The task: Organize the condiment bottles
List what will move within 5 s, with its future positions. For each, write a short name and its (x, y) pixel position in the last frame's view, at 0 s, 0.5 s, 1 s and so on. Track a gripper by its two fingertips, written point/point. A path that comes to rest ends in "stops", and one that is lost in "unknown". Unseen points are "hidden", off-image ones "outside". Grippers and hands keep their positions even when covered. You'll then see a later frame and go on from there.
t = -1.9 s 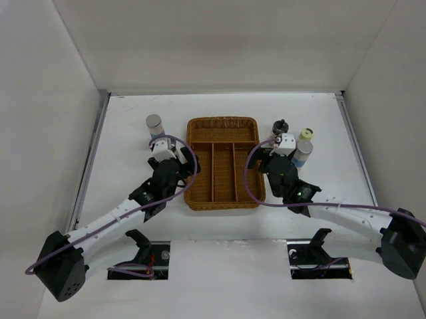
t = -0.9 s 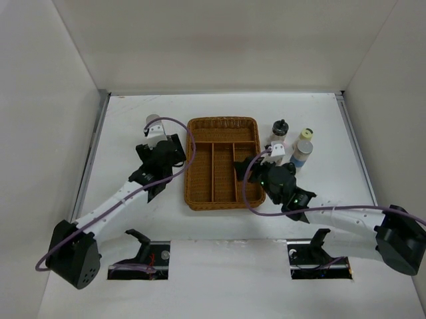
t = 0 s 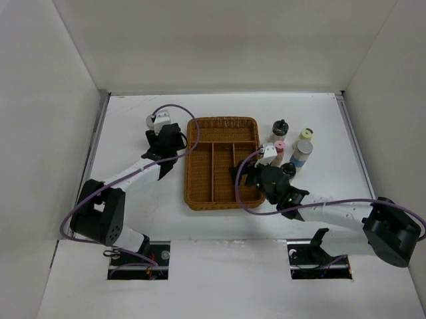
black-capped bottle of tan spice: (285, 175) (285, 175) hidden hidden hidden (285, 175) (285, 175) (285, 175) (281, 166) (255, 145) (224, 124)
robot's left gripper: (160, 143)/(175, 139) (168, 124)/(185, 120) (193, 111)/(208, 110) (194, 118)/(210, 117) (188, 119)/(212, 117) (185, 131)/(192, 130) (176, 161)/(185, 159) (174, 165)/(185, 161) (172, 164)/(184, 160) (167, 165)/(180, 160) (167, 165)/(179, 160)
robot's right gripper: (230, 168)/(248, 164) (235, 162)/(253, 160) (238, 162)/(256, 160) (239, 160)/(258, 159) (241, 159)/(259, 158) (258, 157)/(262, 157) (286, 162)/(308, 169) (279, 167)/(300, 171) (280, 165)/(296, 168) (241, 120)/(258, 121) (218, 115)/(232, 114)

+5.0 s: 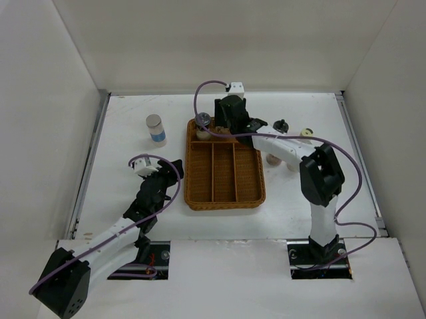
black-capped bottle of white powder: (278, 133) (278, 133) (278, 133) (278, 133) (278, 133) (278, 131) (260, 123) (243, 124) (244, 128) stops
robot's left gripper: (167, 165)/(179, 160) (168, 165)/(180, 160) (168, 165)/(180, 160) (168, 166)/(181, 160) (169, 166)/(181, 160) (168, 166)/(181, 161) (169, 166)/(181, 160) (168, 165)/(181, 160) (169, 166)/(181, 160) (168, 166)/(180, 160) (160, 154)/(176, 147)
robot's right gripper: (218, 115)/(233, 114) (217, 124)/(233, 123) (229, 107)/(249, 107) (270, 114)/(291, 118) (273, 123)/(293, 126) (271, 125)/(286, 128) (257, 108)/(273, 109) (237, 117)/(252, 117) (236, 122)/(253, 122) (241, 113)/(261, 114) (244, 143)/(248, 143)

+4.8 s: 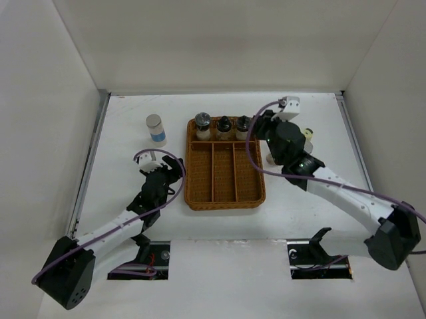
silver-lidded jar with blue label: (156, 130) hidden hidden hidden hidden (194, 147) (201, 150) hidden (202, 148) stops
robot's left gripper: (166, 164)/(180, 159) (141, 141)/(163, 129) (147, 125)/(169, 117) (147, 128)/(163, 123) (150, 128)/(166, 124) (185, 139)/(201, 139) (192, 146)/(207, 147) (194, 144)/(209, 145) (188, 140)/(211, 141) (169, 151)/(187, 147) (157, 167)/(171, 160)
robot's right gripper: (253, 116)/(258, 116) (238, 159)/(250, 158) (232, 162)/(247, 159) (230, 164)/(245, 162) (230, 164)/(245, 161) (241, 156)/(256, 155) (242, 155)/(258, 154) (241, 156)/(258, 156) (242, 156)/(257, 155) (254, 148)/(260, 148) (294, 139)/(317, 148)

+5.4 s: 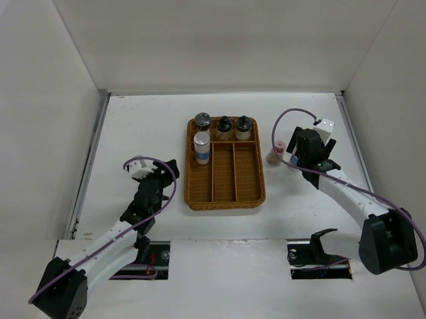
silver-lidded jar with blue label: (300, 156) (310, 147) (260, 156) (202, 171) (199, 175) (199, 178) stops
pink-capped spice bottle: (276, 153) (276, 153) (276, 153) (276, 153) (276, 153) (276, 153) (276, 153) (276, 153) (276, 153) (267, 153) (255, 152)
robot's right gripper: (297, 143)/(318, 151) (311, 135)/(327, 142) (232, 144)/(249, 140) (193, 168)/(208, 159) (189, 178)/(203, 169) (185, 177)/(204, 165) (230, 138)/(241, 136) (272, 135)/(291, 139) (272, 139)/(287, 143) (275, 135)/(287, 138) (246, 138)/(258, 138)

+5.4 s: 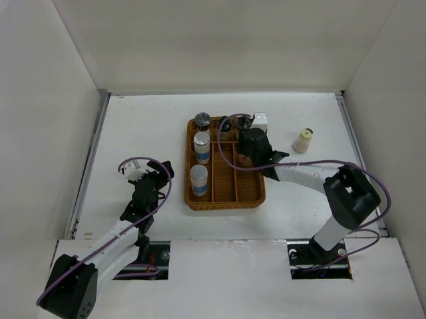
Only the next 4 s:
yellow-capped spice bottle: (303, 140) (303, 140) (303, 140) (303, 140) (288, 146) (261, 164) (249, 178) stops
robot's left gripper: (155, 170)/(168, 161) (155, 170)/(168, 161) (155, 170)/(168, 161) (155, 170)/(168, 161) (156, 171)/(169, 162) (157, 172)/(170, 163) (156, 172)/(173, 161) (153, 170)/(171, 158) (155, 161)/(174, 148)
robot's right gripper: (240, 141)/(252, 141) (253, 126)/(272, 128) (301, 125)/(319, 134) (302, 129)/(315, 134) (289, 128)/(300, 132) (254, 157)/(266, 156) (243, 172)/(255, 169) (241, 166)/(263, 162) (275, 159)/(295, 165)

